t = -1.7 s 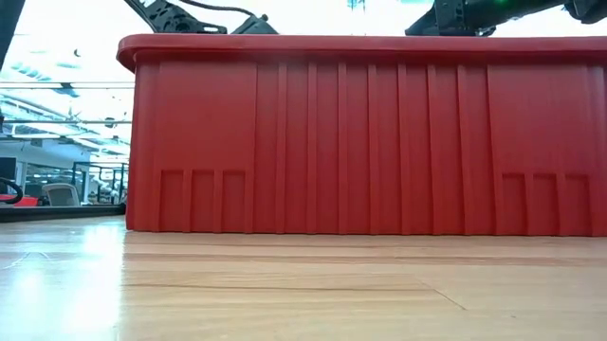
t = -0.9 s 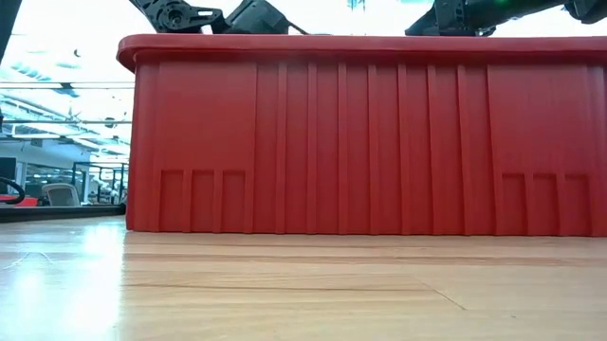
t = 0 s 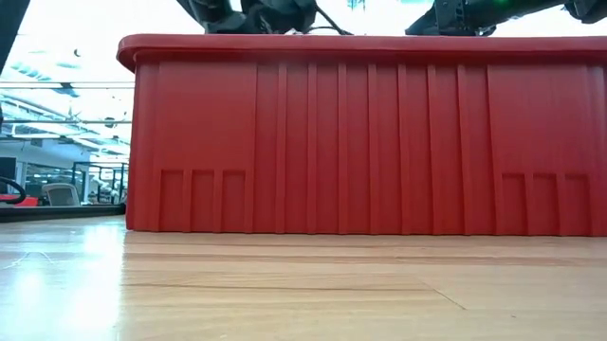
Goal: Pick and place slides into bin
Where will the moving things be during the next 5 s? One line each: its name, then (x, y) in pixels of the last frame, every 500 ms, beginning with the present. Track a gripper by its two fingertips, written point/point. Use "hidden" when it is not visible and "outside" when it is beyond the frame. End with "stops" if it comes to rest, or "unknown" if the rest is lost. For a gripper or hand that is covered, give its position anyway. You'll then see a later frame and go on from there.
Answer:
left gripper: (289, 104)/(299, 99) (318, 99)/(327, 95) (321, 99)/(330, 95) (318, 99)/(332, 93) (327, 81)/(351, 71) (332, 57)/(360, 45) outside outside outside outside outside
right gripper: (405, 31)/(410, 40) (405, 31)/(410, 40) (405, 31)/(410, 40) (405, 31)/(410, 40) (405, 31)/(410, 40) (405, 31)/(410, 40) (401, 20)/(404, 26) (398, 8)/(402, 13) (402, 0)/(409, 7) (401, 0)/(408, 11) outside

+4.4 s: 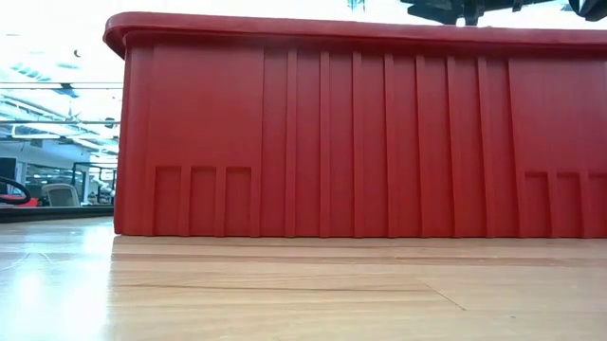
left gripper: outside outside outside outside (171, 28)/(180, 19) (176, 39)/(186, 25) (182, 54)/(192, 36) (186, 66)/(195, 47) (189, 77)/(198, 58) (192, 87)/(201, 68) (194, 96)/(204, 77)
right gripper: (401, 0)/(408, 11) outside outside outside (477, 1)/(481, 4) (480, 7)/(484, 10) (484, 7)/(486, 10) (485, 1)/(487, 5) outside outside outside

